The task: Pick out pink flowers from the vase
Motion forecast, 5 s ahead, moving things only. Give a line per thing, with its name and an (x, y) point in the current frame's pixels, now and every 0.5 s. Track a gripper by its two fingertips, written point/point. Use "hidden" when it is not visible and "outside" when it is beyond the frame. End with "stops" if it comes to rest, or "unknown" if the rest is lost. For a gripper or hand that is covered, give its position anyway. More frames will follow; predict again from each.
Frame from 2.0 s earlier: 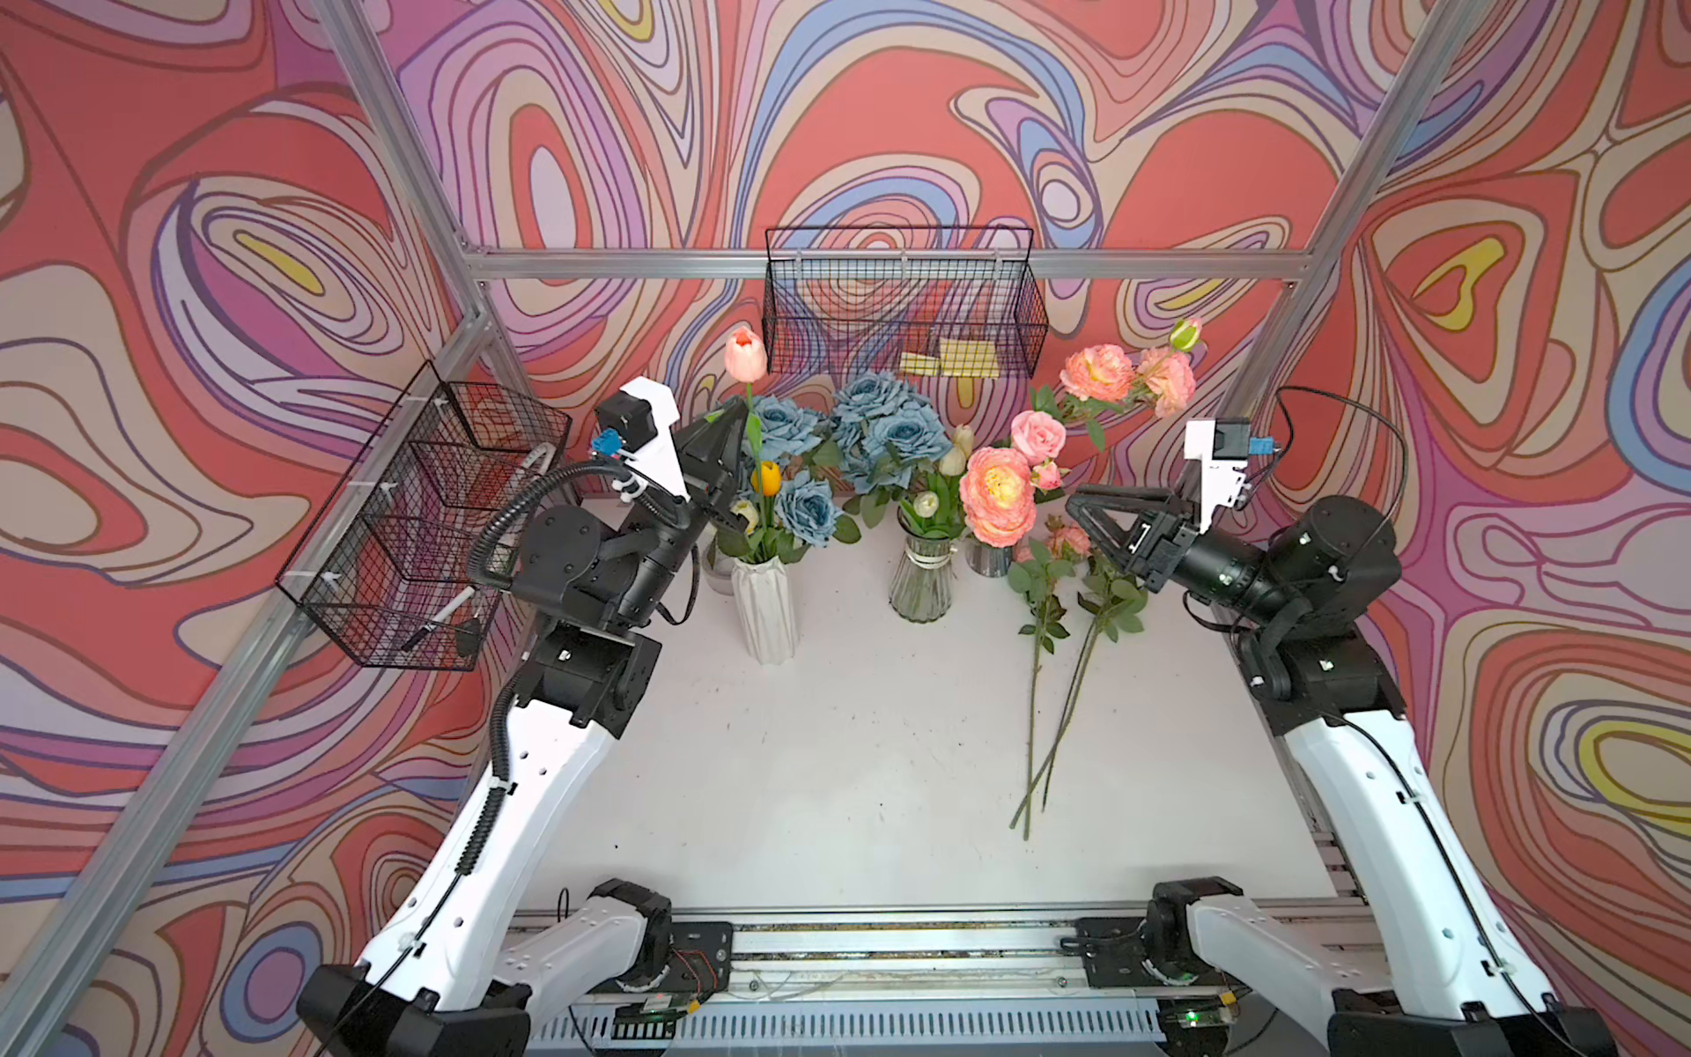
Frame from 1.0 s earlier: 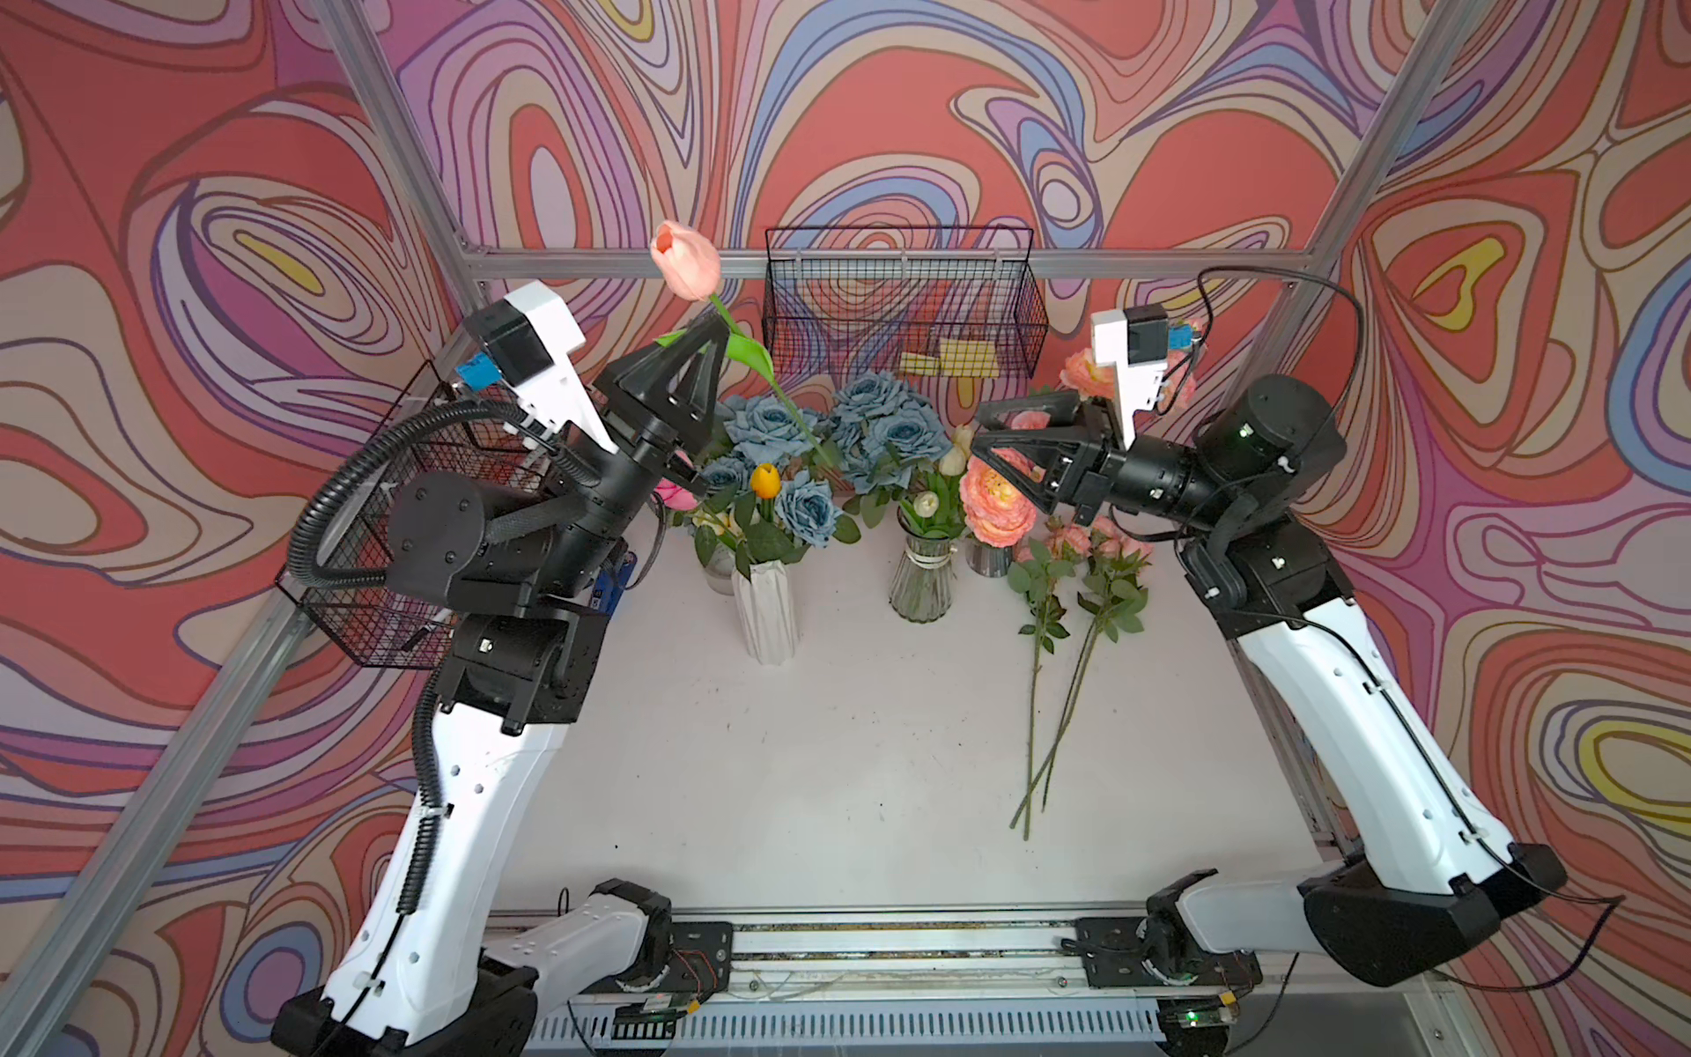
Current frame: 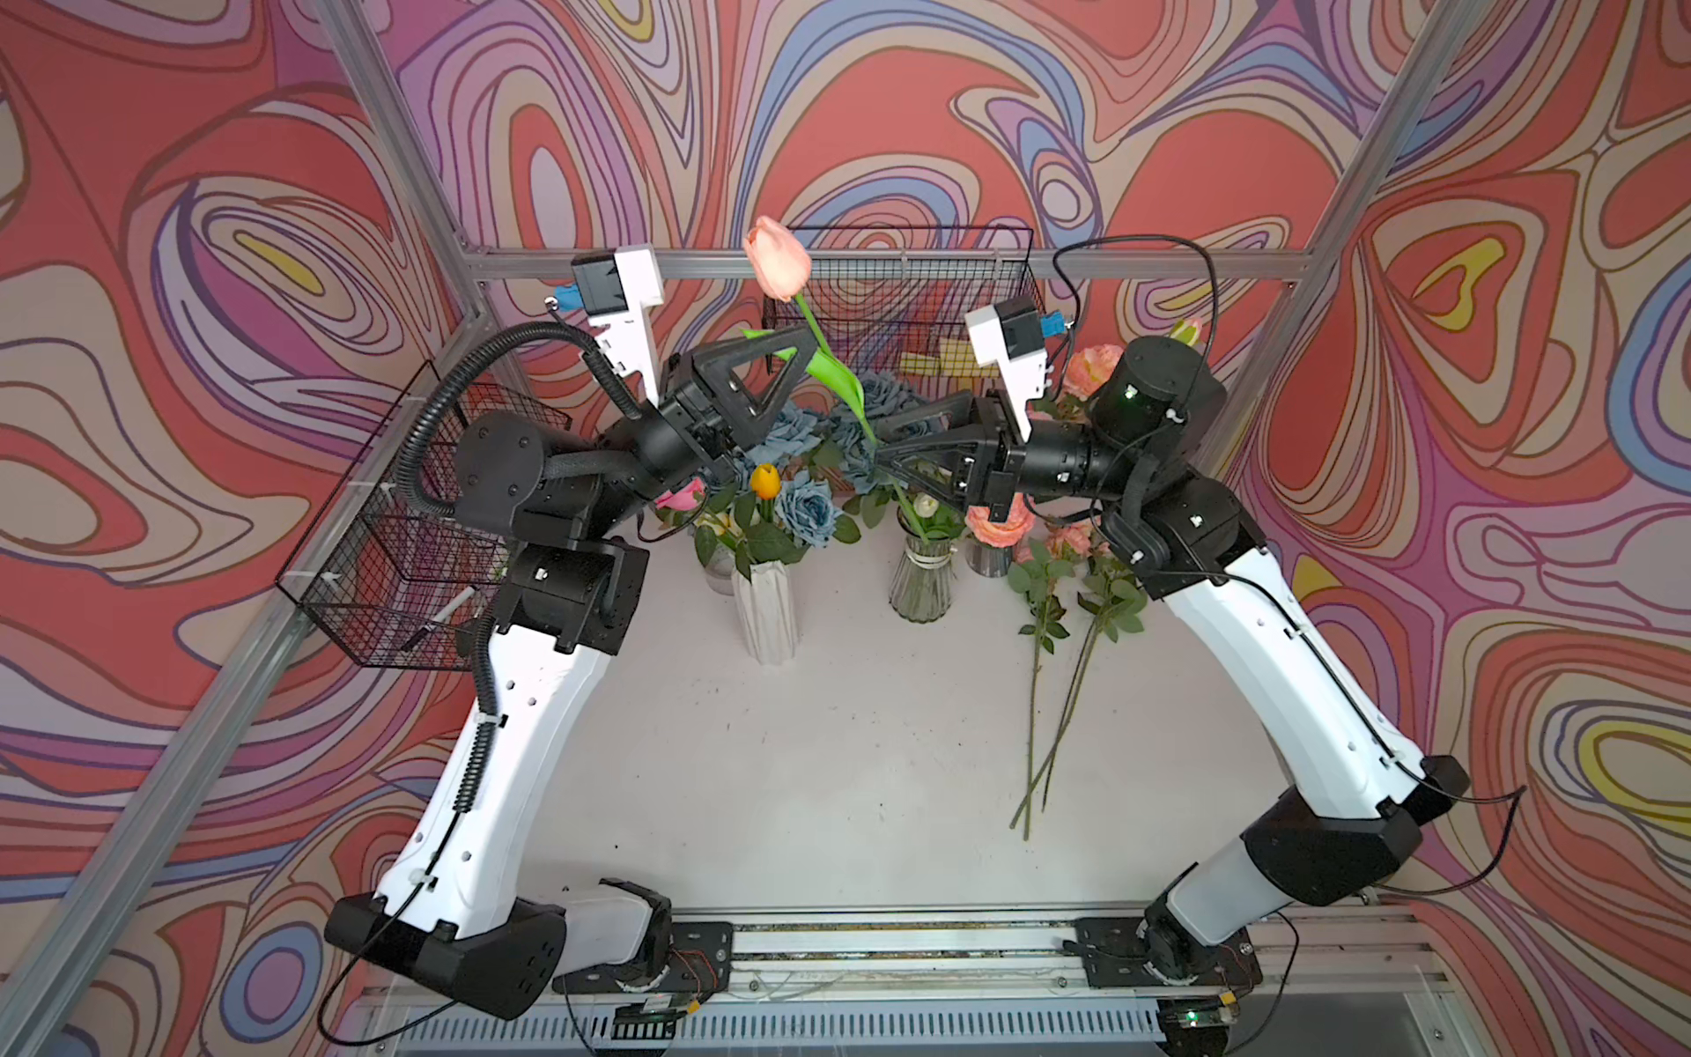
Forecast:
pale pink tulip: (835, 378) (845, 388) (883, 396) (962, 455) (1067, 465) (1153, 480) (1197, 510) (1128, 558) (1075, 600) (1060, 616) (1058, 617)
robot's left gripper: (813, 335)/(813, 336) (828, 344)/(828, 345) (823, 374)/(838, 398) (788, 441)/(819, 474) (846, 499)/(882, 528) (896, 527)/(944, 562) (922, 538)/(979, 579) (907, 551)/(968, 588) (899, 554)/(962, 589) (900, 557)/(962, 590) (902, 542)/(966, 576)
robot's right gripper: (878, 455)/(877, 431) (868, 469)/(867, 468) (903, 482)/(903, 480) (973, 536)/(974, 535) (1063, 537)/(1065, 537) (1149, 537)/(1151, 538) (1176, 552)/(1179, 553) (1118, 585)/(1120, 585) (1063, 618)/(1065, 618) (1052, 643)/(1054, 643) (1050, 654)/(1051, 654)

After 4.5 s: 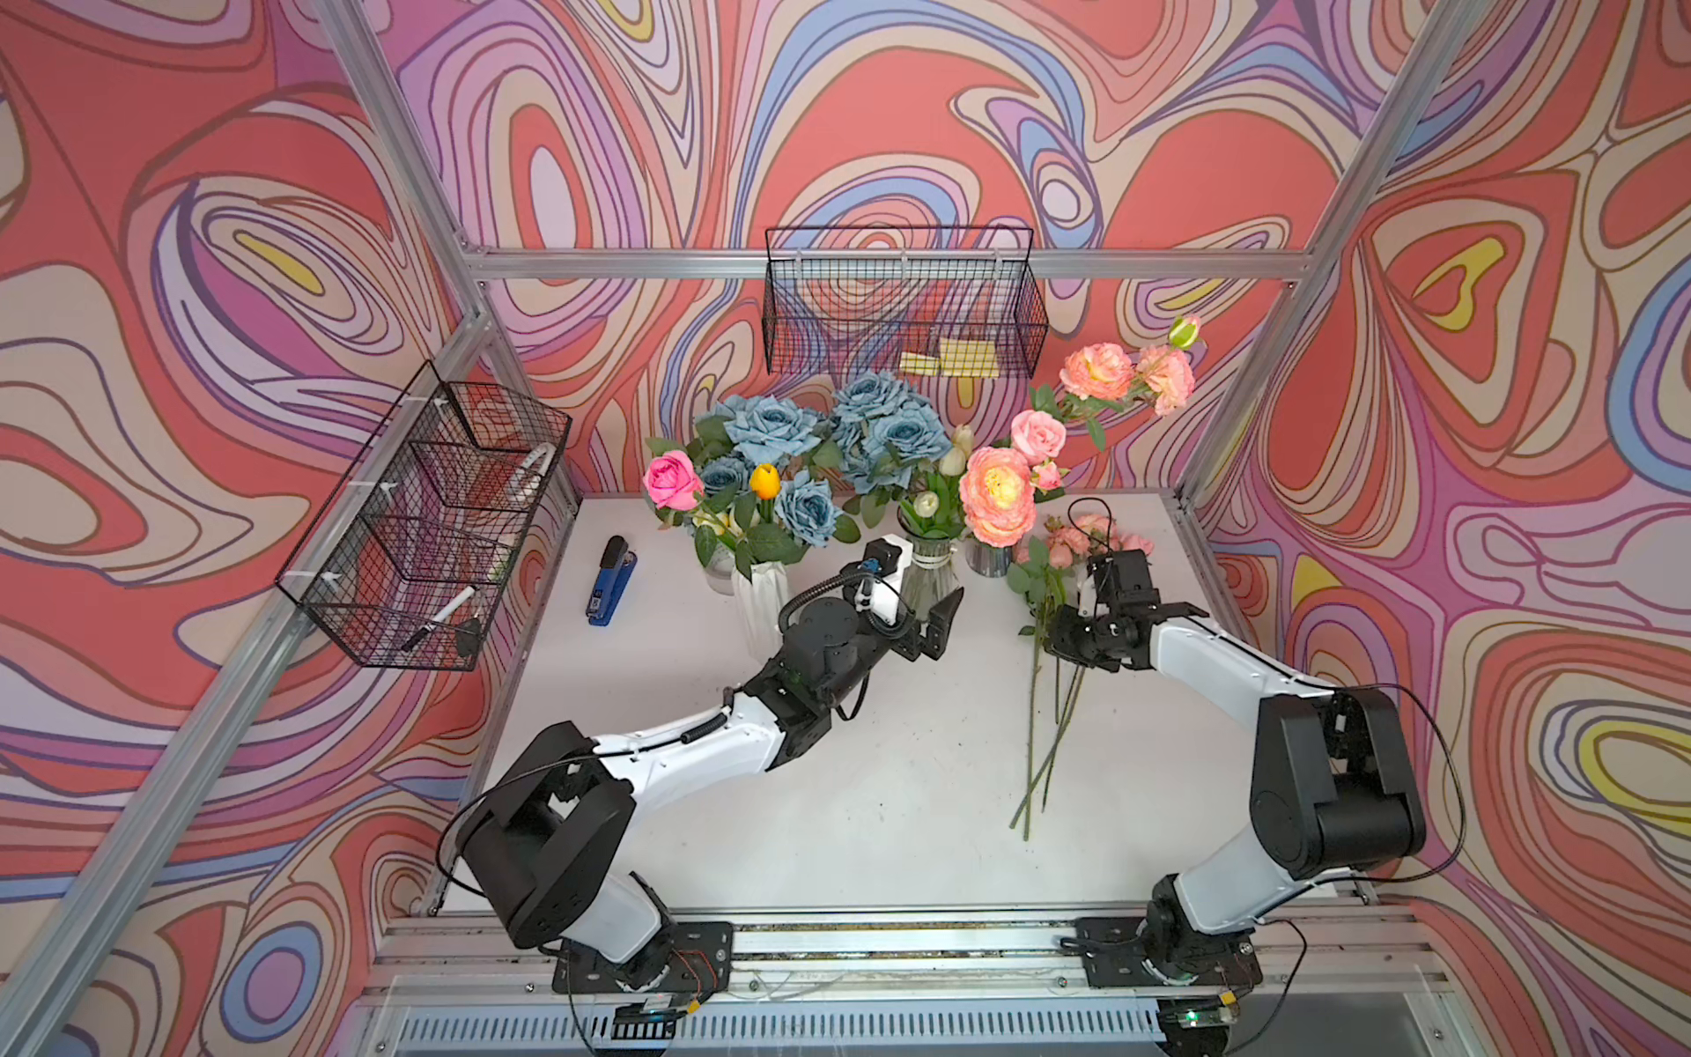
coral pink peony spray: (1001, 497) (1001, 497) (1001, 497) (1001, 497) (1001, 497) (1007, 494) (1007, 494) (1004, 484) (1000, 461) (1003, 439) (992, 407)
robot's left gripper: (900, 557)/(962, 590) (902, 542)/(966, 576) (908, 531)/(972, 567) (936, 522)/(990, 558) (949, 513)/(1001, 543) (968, 505)/(1010, 524) (975, 509)/(989, 514) (974, 500)/(981, 503) (971, 483)/(975, 485) (988, 473)/(992, 475) (982, 446)/(985, 448)
robot's right gripper: (1053, 643)/(1054, 643) (1050, 654)/(1051, 654) (1041, 653)/(1053, 657) (1047, 628)/(1063, 635) (1054, 622)/(1071, 629) (1058, 615)/(1074, 622) (1060, 611)/(1076, 617) (1059, 606)/(1075, 613) (1056, 604)/(1072, 610) (1055, 588)/(1070, 594) (1061, 568)/(1076, 575)

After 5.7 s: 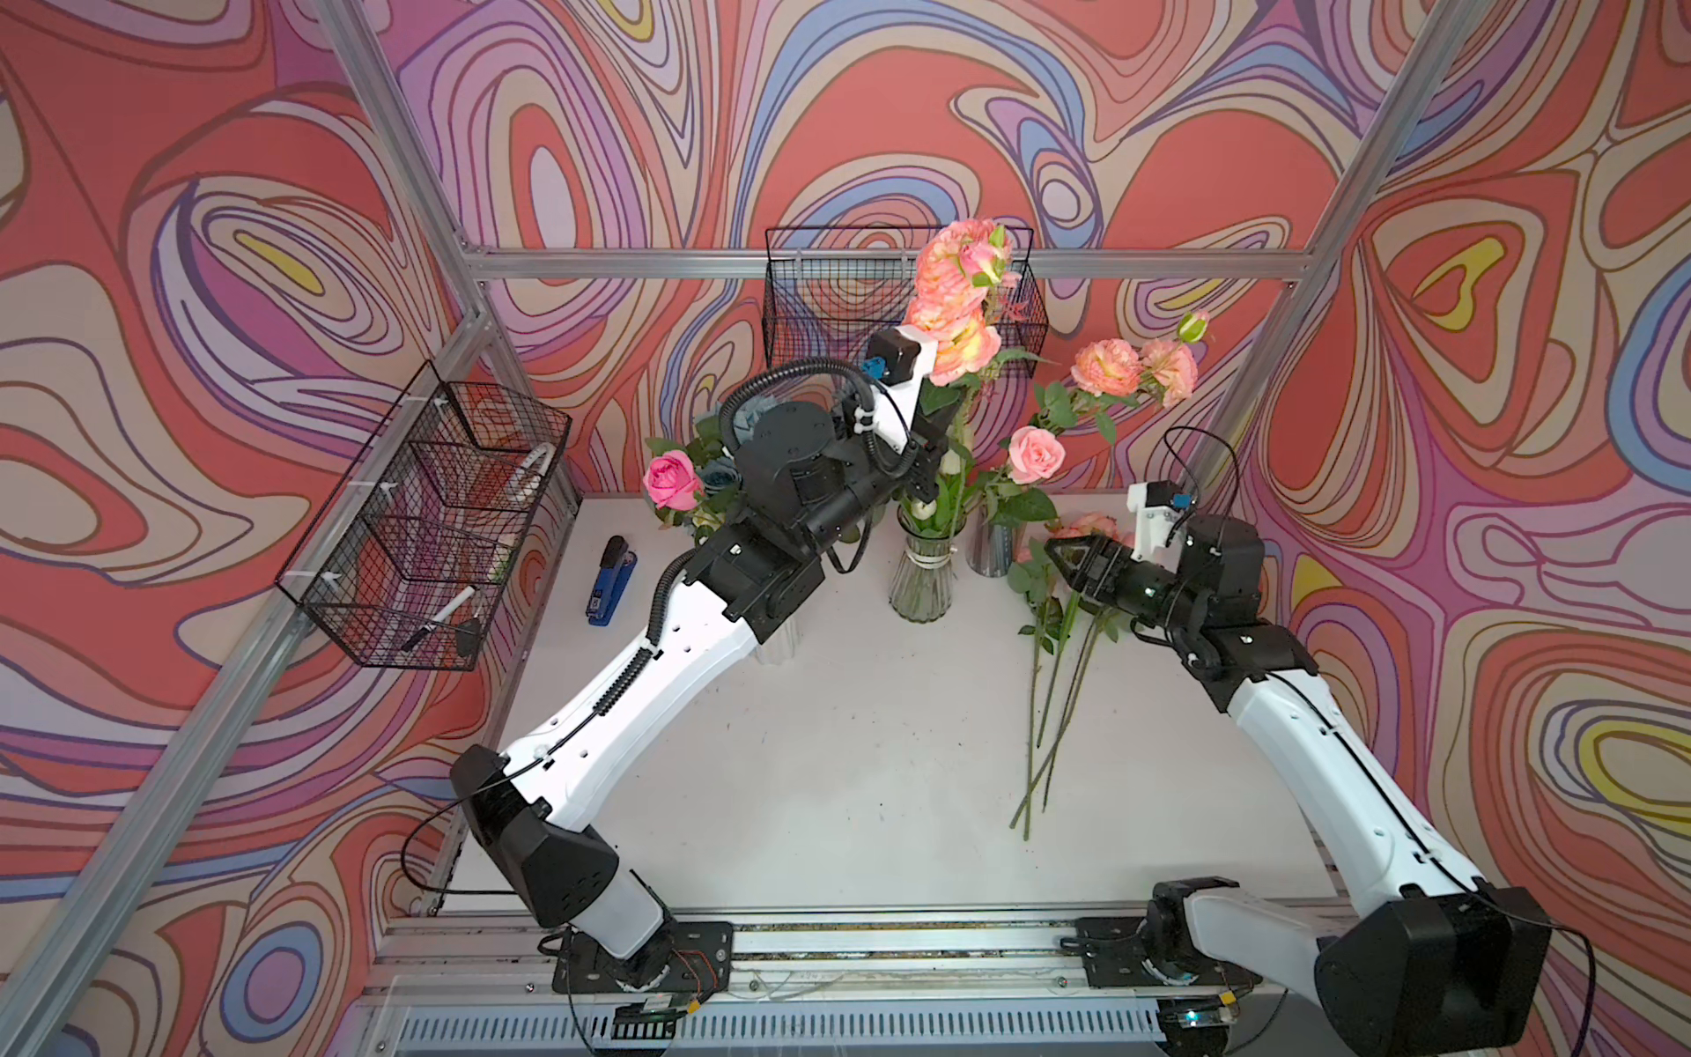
coral pink peony spray: (967, 349) (980, 358) (1001, 400) (1010, 424) (1012, 434) (1009, 435) (1007, 431) (1035, 432) (1126, 413) (1221, 427) (1211, 473)
robot's left gripper: (962, 387)/(966, 389) (974, 408)/(978, 411) (1006, 465)/(1008, 469) (1022, 500)/(1023, 504) (1016, 495)/(1016, 498) (1011, 485)/(1012, 492) (987, 486)/(1010, 520) (930, 507)/(972, 547) (905, 519)/(953, 556) (902, 518)/(952, 556) (921, 529)/(976, 573)
robot's right gripper: (1049, 543)/(1073, 555) (1046, 519)/(1065, 523) (1055, 521)/(1055, 514) (1031, 559)/(1020, 544) (1014, 571)/(1008, 564) (1003, 570)/(1002, 569) (1010, 553)/(1010, 551) (1029, 542)/(1030, 541) (1111, 518)/(1114, 517) (1206, 528)/(1210, 529) (1190, 553)/(1194, 554)

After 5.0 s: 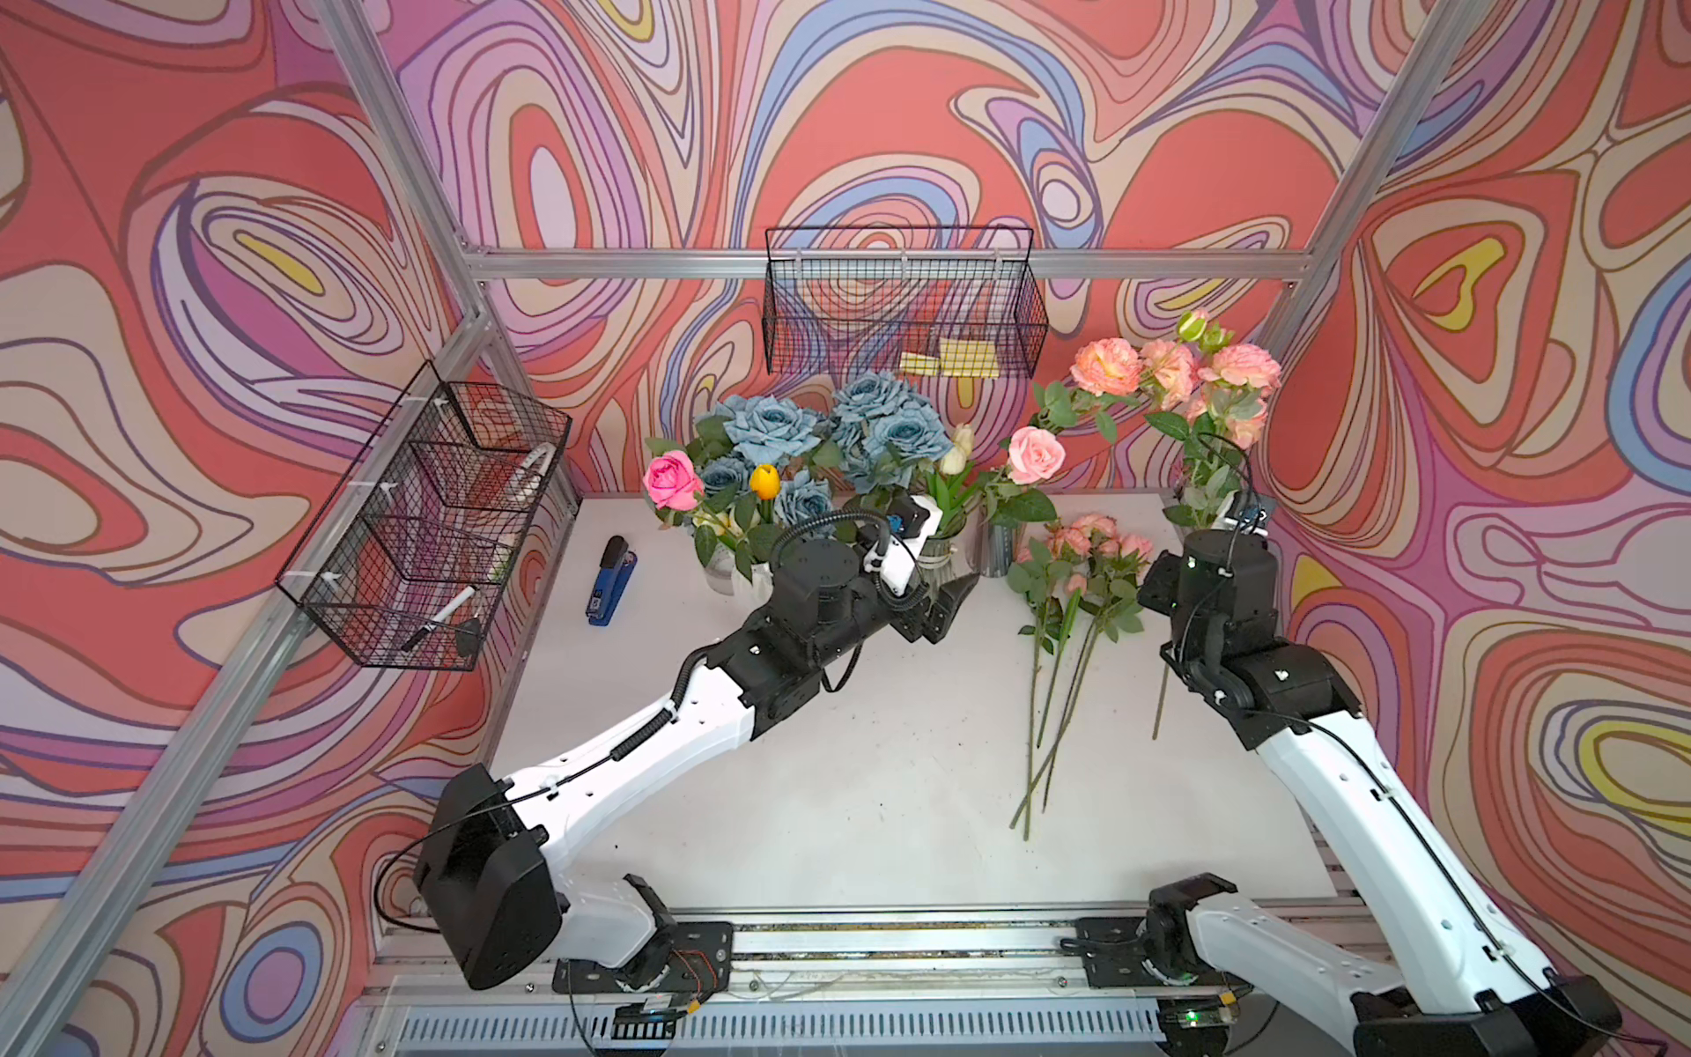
coral pink peony spray: (1210, 476) (1182, 528) (1120, 564) (1092, 583) (1087, 593) (1081, 599) stops
robot's left gripper: (921, 530)/(976, 574) (901, 529)/(960, 568) (910, 528)/(968, 567) (919, 509)/(978, 548) (941, 506)/(994, 545) (963, 495)/(1009, 529) (973, 498)/(1010, 525) (979, 496)/(1003, 511) (982, 491)/(993, 497) (985, 491)/(989, 493) (989, 478)/(993, 480)
robot's right gripper: (1190, 555)/(1194, 556) (1170, 596)/(1174, 598) (1106, 603)/(1109, 605) (1085, 618)/(1088, 619) (1077, 625)/(1079, 626) (1070, 636)/(1073, 638) (1069, 633)/(1071, 635) (1066, 636)/(1069, 637) (1064, 638)/(1066, 640) (1073, 610)/(1083, 618) (1083, 598)/(1094, 608)

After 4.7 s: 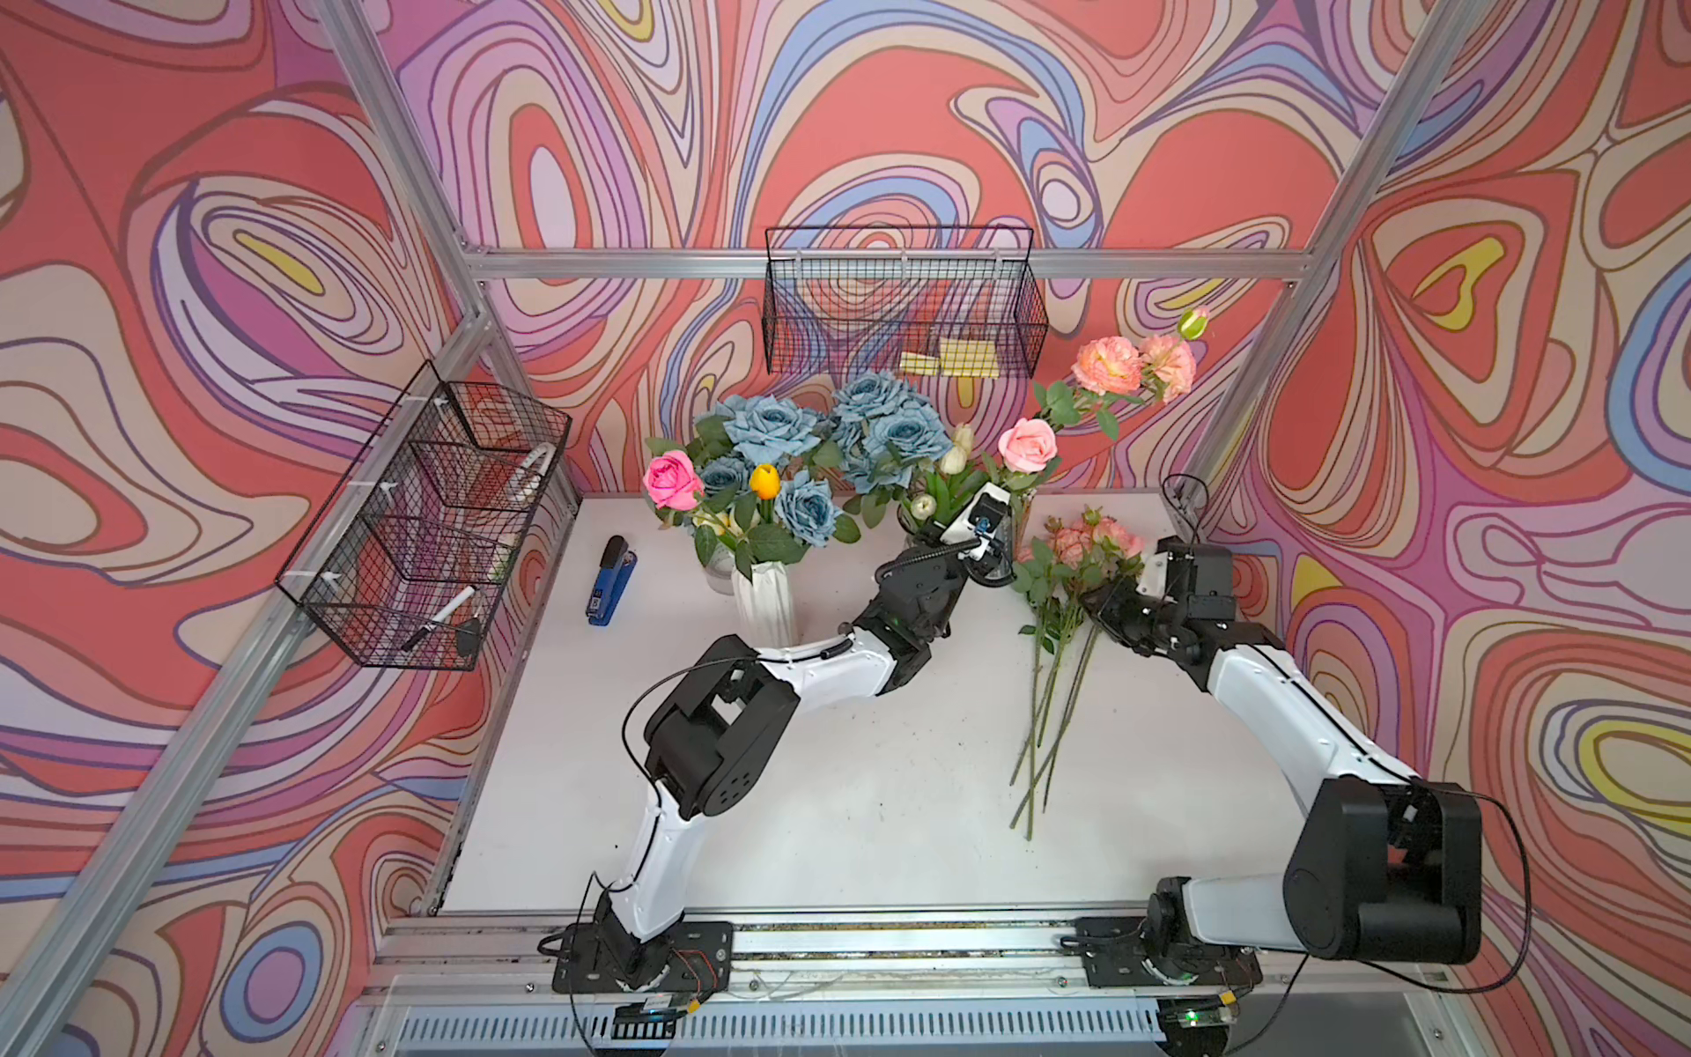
light pink rose: (1007, 476) (1009, 449) (1012, 399) (972, 369) (935, 374) (974, 444) (983, 469) (993, 481) (999, 484) (1000, 491) (1008, 477)
robot's left gripper: (986, 489)/(990, 490) (994, 458)/(998, 461) (1007, 417)/(1011, 419) (992, 398)/(996, 401) (972, 408)/(975, 411) (987, 494)/(989, 497) (1001, 521)/(1003, 524) (1010, 530)/(1011, 533) (1013, 531)/(1014, 534) (1017, 526)/(1018, 528) (988, 517)/(1020, 559)
robot's right gripper: (1081, 597)/(1092, 606) (1085, 592)/(1097, 602) (1076, 558)/(1093, 575) (1081, 535)/(1098, 553) (1082, 525)/(1088, 533) (1061, 539)/(1061, 536) (1006, 568)/(1005, 561) (988, 564)/(987, 559) (987, 568)/(985, 561) (987, 565)/(987, 564) (995, 556)/(995, 556)

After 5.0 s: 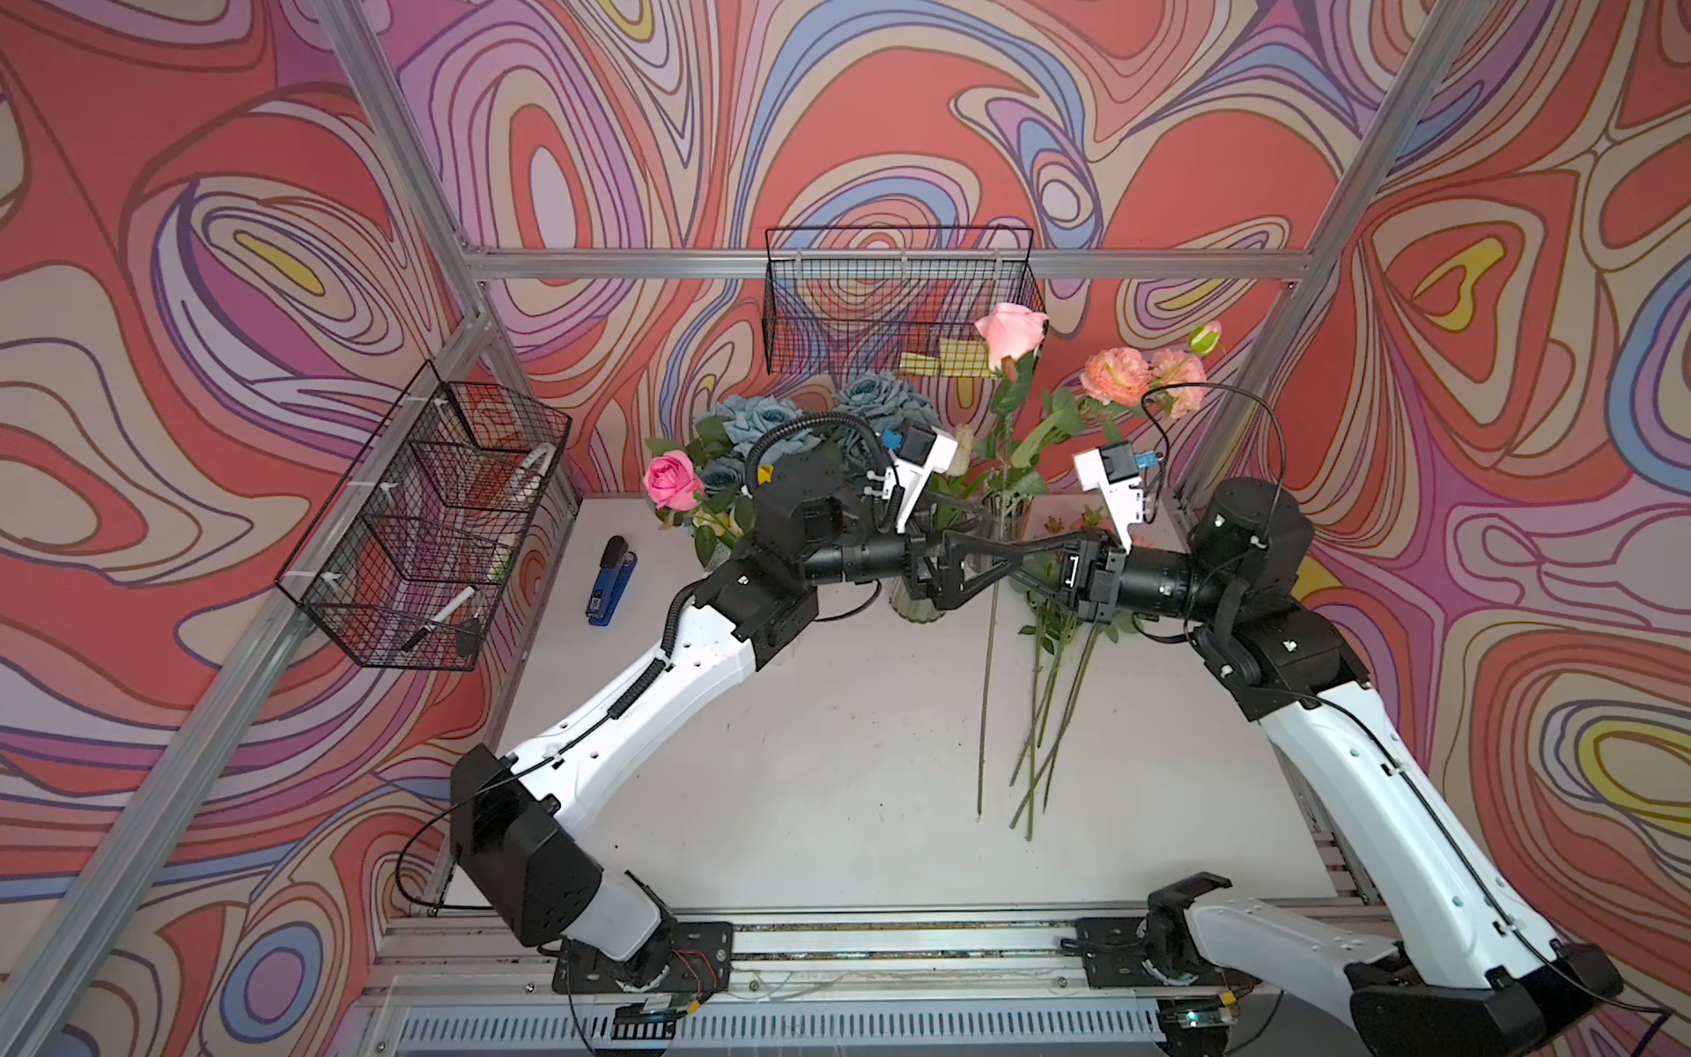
light pink rose: (1007, 478) (1033, 465) (1112, 462) (1183, 465) (1200, 507) (1160, 553) (1100, 587) (1068, 600) (1052, 604) (1047, 613) (1046, 618)
robot's left gripper: (991, 516)/(1022, 557) (931, 529)/(976, 581) (882, 586)/(938, 627) (834, 635)/(898, 665) (785, 660)/(854, 676) (744, 685)/(813, 690) (726, 696)/(795, 693) (710, 689)/(780, 680) (710, 689)/(781, 681) (704, 685)/(776, 675) (698, 679)/(771, 670)
robot's right gripper: (994, 557)/(995, 557) (1020, 545)/(1021, 544) (1084, 520)/(1086, 520) (1162, 516)/(1165, 517) (1181, 541)/(1183, 542) (1156, 592)/(1158, 593) (1090, 611)/(1092, 611) (1065, 621)/(1066, 621) (1048, 611)/(1049, 612) (1053, 638)/(1055, 639) (1049, 629)/(1066, 636)

